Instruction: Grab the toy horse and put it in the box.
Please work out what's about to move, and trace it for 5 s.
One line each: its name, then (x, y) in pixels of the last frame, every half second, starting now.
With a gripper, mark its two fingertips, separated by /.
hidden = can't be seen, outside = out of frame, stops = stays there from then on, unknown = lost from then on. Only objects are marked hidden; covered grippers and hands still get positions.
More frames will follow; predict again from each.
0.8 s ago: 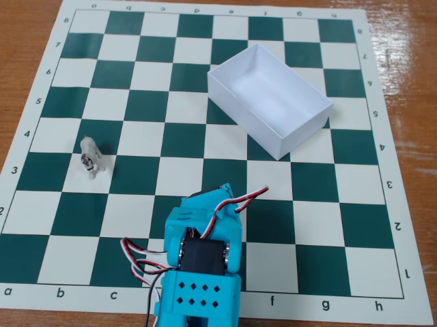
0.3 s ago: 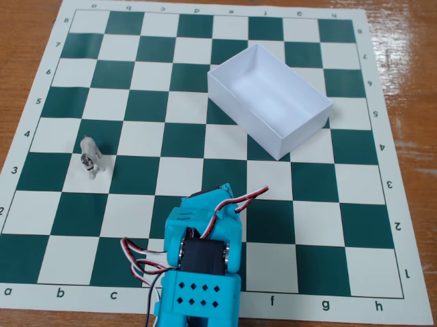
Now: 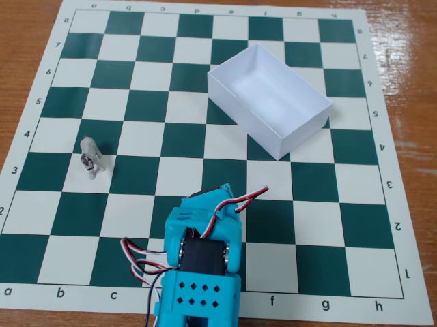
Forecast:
gripper: outside outside outside (196, 243)/(201, 220) (162, 229)/(156, 212) (146, 230)/(140, 216) (143, 227)/(137, 213) (139, 233)/(138, 230) (145, 196)/(143, 192) (248, 131)/(248, 126) (266, 134)/(267, 128)

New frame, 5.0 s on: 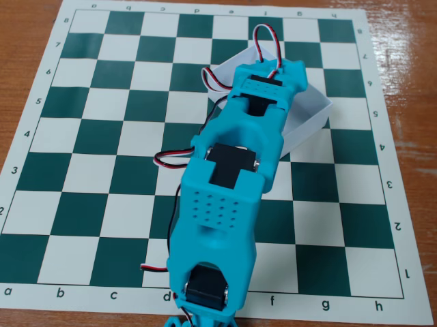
gripper: (266, 134)/(267, 128) (254, 146)/(259, 122) outside outside outside stops

